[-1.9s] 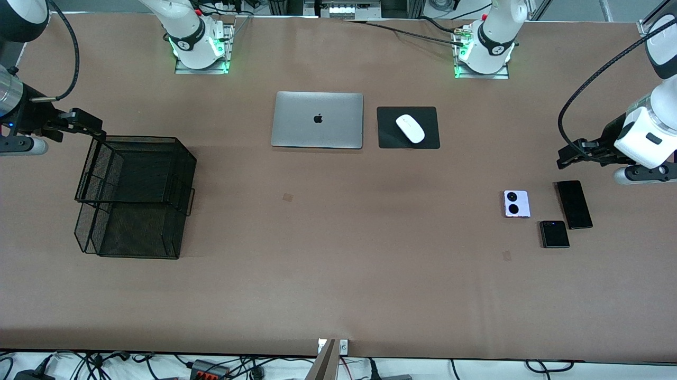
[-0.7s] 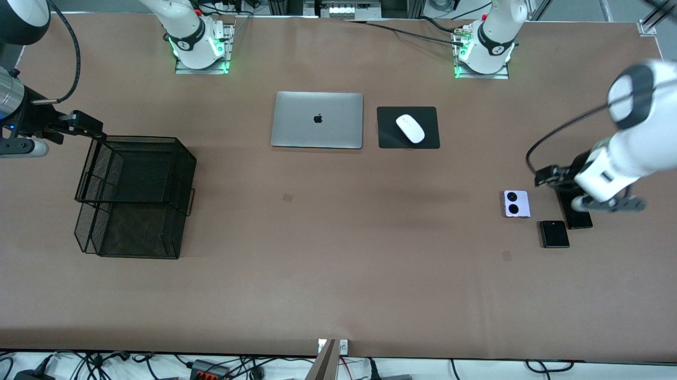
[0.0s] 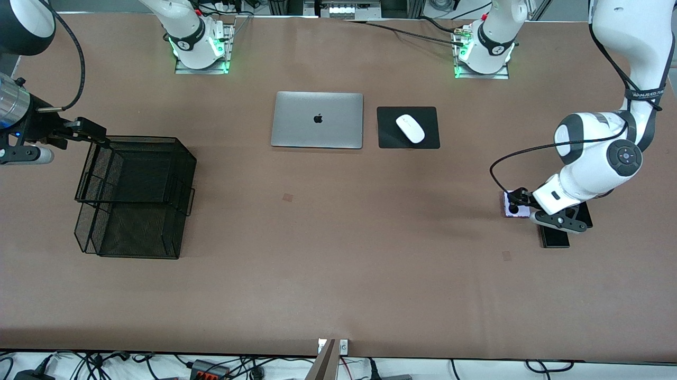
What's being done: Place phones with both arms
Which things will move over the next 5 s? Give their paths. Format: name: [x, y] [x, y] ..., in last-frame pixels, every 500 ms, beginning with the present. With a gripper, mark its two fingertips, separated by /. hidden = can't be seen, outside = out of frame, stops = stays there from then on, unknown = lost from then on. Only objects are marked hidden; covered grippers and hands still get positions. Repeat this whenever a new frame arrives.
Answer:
lavender folded phone: [516, 204] [516, 204] [516, 204] [516, 204] [509, 204] [464, 205] [419, 206] [359, 209] [322, 211] [313, 211] [312, 210]
robot's left gripper: [511, 207]/[540, 214] [508, 204]/[535, 212] [507, 204]/[533, 207] [504, 201]/[530, 203] [502, 200]/[524, 202] [484, 202]/[507, 201] [408, 204]/[431, 199] [334, 207]/[358, 205] [304, 211]/[329, 214] [299, 203]/[322, 207] [298, 204]/[325, 209]

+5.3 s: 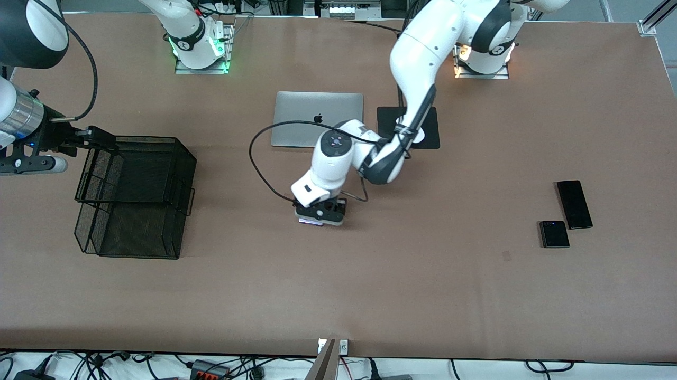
lavender folded phone: [312, 210] [312, 210] [312, 210] [312, 210] [312, 210] [312, 210] [312, 210] [312, 210] [312, 210] [312, 210] [294, 213]
robot's left gripper: [302, 211]/[330, 217] [352, 232]/[385, 241] [434, 231]/[468, 238] [495, 220]/[529, 226] [520, 218]/[553, 222] [531, 221]/[563, 227] [539, 224]/[570, 231] [534, 225]/[562, 231] [536, 225]/[564, 231] [542, 228]/[570, 232] [539, 230]/[566, 232]
robot's right gripper: [77, 153]/[115, 152] [114, 160]/[150, 155] [167, 180]/[202, 170] [190, 191]/[223, 180] [231, 202]/[261, 192] [274, 200]/[303, 201] [297, 202]/[324, 209] [299, 204]/[325, 211] [300, 206]/[326, 213] [300, 206]/[326, 213] [302, 211]/[325, 217]

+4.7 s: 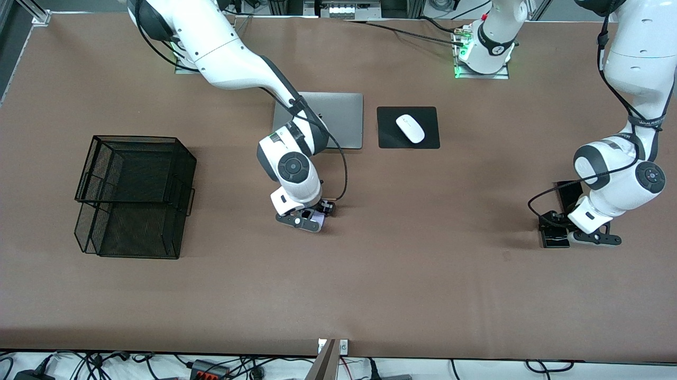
lavender folded phone: [312, 210] [282, 215] [233, 218] [171, 207] [143, 181] [144, 172] [145, 173] stops
small black folded phone: [554, 233] [554, 233] [553, 233] [526, 227] [456, 211] [385, 203] [340, 206] [313, 209] [303, 205] stops
robot's left gripper: [540, 229]/[568, 232] [539, 231]/[566, 232] [540, 232]/[562, 233] [516, 228]/[537, 225] [440, 212]/[462, 201] [372, 206]/[388, 188] [319, 214]/[333, 196] [290, 206]/[313, 201] [290, 203]/[314, 205] [289, 196]/[311, 199] [293, 198]/[315, 202]
robot's right gripper: [302, 208]/[325, 214] [290, 212]/[314, 217] [215, 216]/[243, 217] [150, 209]/[179, 206] [126, 177]/[154, 173] [132, 173]/[158, 171] [132, 171]/[158, 171] [136, 171]/[161, 172] [133, 174]/[161, 176] [106, 179]/[140, 181] [132, 192]/[167, 190]

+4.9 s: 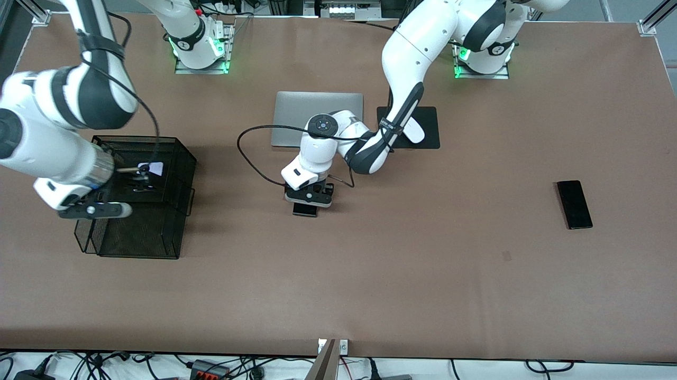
small black folded phone: [306, 204] [306, 204] [306, 204] [306, 204] [306, 204] [306, 204] [306, 204] [306, 204] [306, 204] [288, 219] [231, 226]
robot's left gripper: [293, 198]/[315, 202] [291, 203]/[319, 207] [329, 229]/[359, 232] [397, 221]/[432, 225] [456, 219]/[489, 223] [516, 212]/[548, 218] [551, 203]/[581, 209] [569, 204]/[599, 210] [572, 204]/[601, 210] [562, 206]/[588, 206] [563, 206]/[585, 206]
robot's right gripper: [126, 191]/[161, 189] [140, 194]/[175, 191] [156, 205]/[191, 201] [219, 217]/[251, 211] [277, 211]/[307, 209] [290, 206]/[318, 206] [290, 205]/[318, 207] [291, 205]/[318, 208] [294, 206]/[316, 209] [279, 219]/[302, 224] [218, 229]/[244, 231]

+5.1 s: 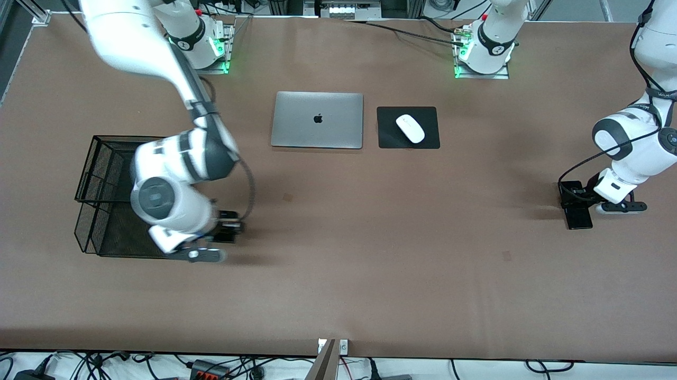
small black folded phone: [223, 227] [177, 223] [130, 220] [130, 222] [134, 224] [135, 225] hidden hidden hidden hidden hidden
long black smartphone: [573, 204] [545, 202] [517, 201] [468, 197] [409, 196] [356, 200] [334, 204] [323, 206] stops
robot's left gripper: [564, 207]/[584, 206] [550, 210]/[569, 209] [507, 207]/[526, 201] [457, 203]/[476, 190] [401, 203]/[418, 186] [349, 209]/[363, 191] [321, 209]/[342, 200] [309, 204]/[331, 205] [309, 203]/[331, 204] [306, 204]/[330, 206] [302, 210]/[330, 213]
robot's right gripper: [209, 229]/[235, 231] [134, 230]/[160, 228] [114, 223]/[139, 222] [123, 227]/[148, 226] [105, 225]/[137, 225] [124, 229]/[158, 225] [149, 224]/[183, 219] [158, 223]/[190, 218] [168, 224]/[200, 217] stops

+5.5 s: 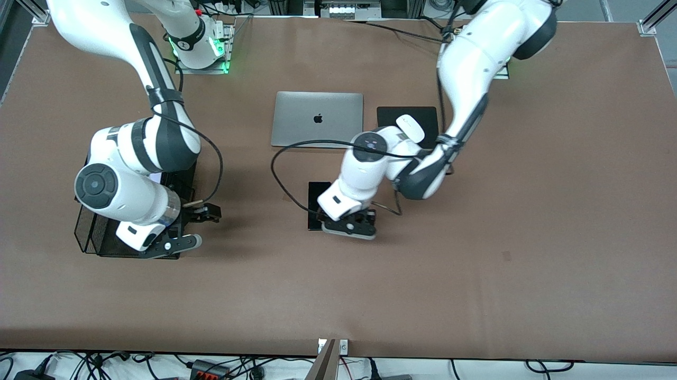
long black smartphone: [319, 206] [319, 206] [319, 206] [319, 206] [319, 206] [319, 206] [319, 206] [319, 206] [272, 210] [226, 214] [200, 216]
robot's left gripper: [327, 225]/[357, 230] [374, 229]/[407, 233] [416, 218]/[452, 220] [434, 213]/[470, 213] [442, 210]/[479, 209] [465, 213]/[500, 209] [519, 191]/[555, 182] [560, 178]/[596, 167] [556, 180]/[592, 169] stops
robot's right gripper: [183, 227]/[215, 219] [215, 235]/[246, 225] [274, 227]/[304, 221] [303, 212]/[331, 207] [302, 204]/[329, 201] [303, 202]/[331, 201] [305, 203]/[332, 203] [309, 205]/[331, 205] [304, 210]/[327, 210] [224, 219]/[249, 222] [161, 203]/[188, 202]

